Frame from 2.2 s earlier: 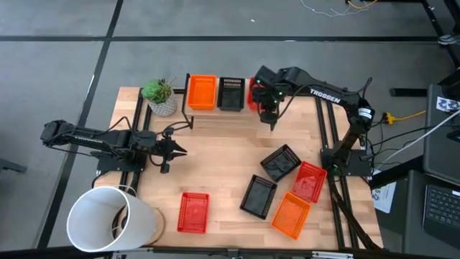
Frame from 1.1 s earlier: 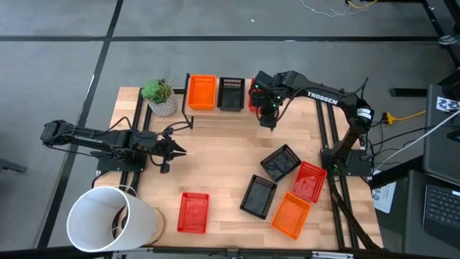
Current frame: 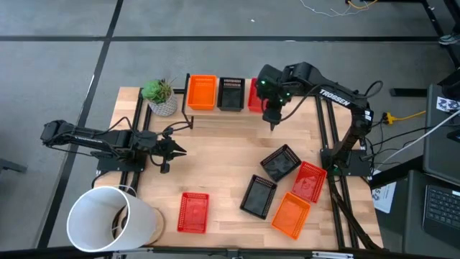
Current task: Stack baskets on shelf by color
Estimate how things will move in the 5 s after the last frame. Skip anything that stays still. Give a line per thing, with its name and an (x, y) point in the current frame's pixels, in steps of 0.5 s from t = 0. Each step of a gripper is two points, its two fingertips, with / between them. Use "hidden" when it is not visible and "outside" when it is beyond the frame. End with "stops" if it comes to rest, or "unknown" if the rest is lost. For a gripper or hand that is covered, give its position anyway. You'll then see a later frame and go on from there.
red plastic basket: (309, 181) (309, 181) (308, 182) (308, 182) (308, 182) (308, 182) (308, 182) (302, 178) (295, 174) (286, 171) (286, 170)
black plastic basket: (280, 163) (280, 163) (280, 163) (280, 163) (280, 163) (280, 163) (280, 163) (277, 160) (271, 158) (264, 155) (264, 155)
robot's right gripper: (268, 108)/(270, 104) (280, 93)/(282, 89) (277, 90)/(280, 87) (285, 95)/(288, 92) (290, 140)/(293, 137) (303, 189)/(306, 187) (294, 185)/(297, 184) (298, 178)/(302, 177) (280, 165)/(284, 163) (275, 180)/(277, 177) (282, 189)/(284, 186)

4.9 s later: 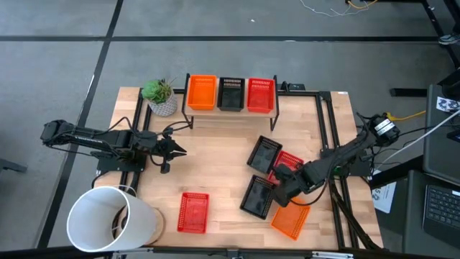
red plastic basket: (285, 170) (288, 170) (291, 170) (274, 146) (264, 100) (267, 90) (269, 80) (264, 83) (264, 86) (264, 88) (263, 91)
robot's right gripper: (282, 188)/(284, 185) (281, 191)/(283, 188) (284, 186)/(284, 186) (268, 167)/(268, 167) (260, 123)/(260, 123) (264, 98)/(264, 98) (268, 100)/(268, 100) (264, 102)/(264, 102) (265, 105)/(265, 105) stops

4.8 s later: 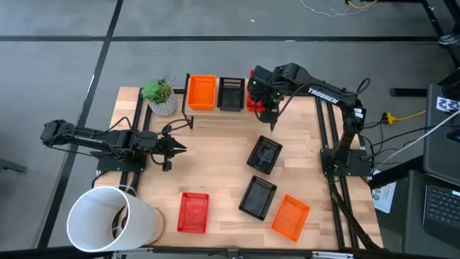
red plastic basket: (193, 212) (193, 212) (193, 212) (193, 212) (193, 212) (193, 212) (193, 212) (193, 212) (193, 212) (193, 212) (202, 203)
robot's left gripper: (187, 148)/(187, 150) (187, 148)/(187, 150) (187, 148)/(187, 150) (187, 148)/(187, 150) (187, 148)/(187, 150) (187, 148)/(187, 150) (187, 148)/(187, 150) (187, 148)/(187, 150) (189, 157)/(189, 159) (191, 185)/(190, 187) (198, 202)/(197, 204)
robot's right gripper: (265, 105)/(265, 105) (266, 107)/(267, 105) (265, 104)/(266, 100) (262, 114)/(263, 110) (267, 125)/(267, 121) (268, 117)/(269, 113) (273, 114)/(275, 109) (269, 131)/(271, 127) (283, 166)/(284, 161) (292, 182)/(294, 178) (287, 179)/(289, 175)

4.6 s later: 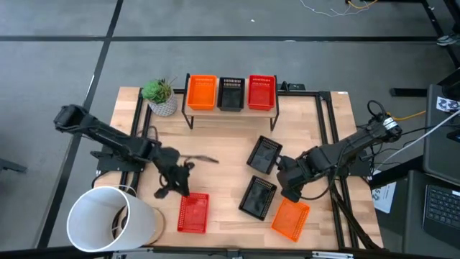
red plastic basket: (193, 212) (206, 200) (218, 188) (225, 182) (230, 179) (232, 178) (231, 178) (232, 177) (234, 176) (246, 136) (259, 96)
robot's left gripper: (189, 196)/(188, 197) (199, 202)/(198, 204) (222, 172)/(221, 174) (208, 182)/(208, 183) (214, 172)/(214, 172) (201, 165)/(201, 166) (183, 160)/(183, 160) (176, 155)/(176, 158) (179, 160)/(178, 162) (185, 157)/(185, 160) (187, 159)/(187, 162)
robot's right gripper: (292, 184)/(294, 180) (287, 179)/(289, 175) (287, 179)/(289, 175) (285, 176)/(287, 172) (285, 176)/(287, 171) (257, 187)/(258, 182) (233, 196)/(234, 191) (230, 197)/(230, 193) (233, 194)/(233, 194) (227, 183)/(227, 183) (245, 135)/(245, 135)

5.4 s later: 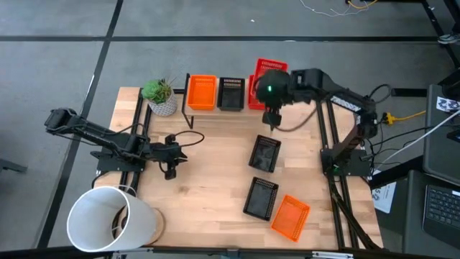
red plastic basket: (270, 78) (265, 86) (264, 85) (263, 88) (263, 90) stops
black plastic basket: (264, 153) (264, 153) (264, 153) (264, 153) (264, 153) (264, 153) (264, 153) (264, 153) (264, 153) (250, 150) (241, 147)
robot's right gripper: (264, 101)/(264, 101) (262, 104)/(262, 104) (260, 104)/(260, 104) (261, 104)/(261, 101) (261, 105)/(262, 102) (262, 107)/(263, 103) (262, 102)/(263, 99) (260, 122)/(261, 119) (287, 148)/(289, 143) (263, 156)/(265, 154) (293, 177)/(295, 175)

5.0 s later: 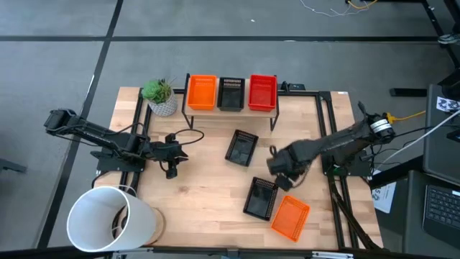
black plastic basket: (241, 147) (241, 147) (241, 147) (240, 147) (234, 146) (234, 146) (234, 146) (233, 147) (231, 148) (230, 140) (231, 89)
black plastic basket: (260, 199) (260, 199) (259, 197) (250, 192) (240, 194) stops
orange plastic basket: (290, 217) (290, 218) (291, 196) (273, 169) (257, 164) stops
robot's left gripper: (189, 157)/(189, 159) (189, 157)/(189, 159) (189, 157)/(189, 159) (189, 157)/(189, 159) (189, 157)/(190, 159) (200, 162)/(200, 166) (216, 161)/(215, 166) (228, 159)/(227, 164) (223, 161)/(223, 162) (224, 158)/(224, 158) (230, 104)/(230, 104)
robot's right gripper: (293, 177)/(295, 175) (286, 218)/(288, 216) (295, 185)/(297, 184) (267, 160)/(268, 159) (247, 152)/(249, 150) (262, 167)/(264, 165) (265, 175)/(266, 173) (268, 184)/(270, 182) stops

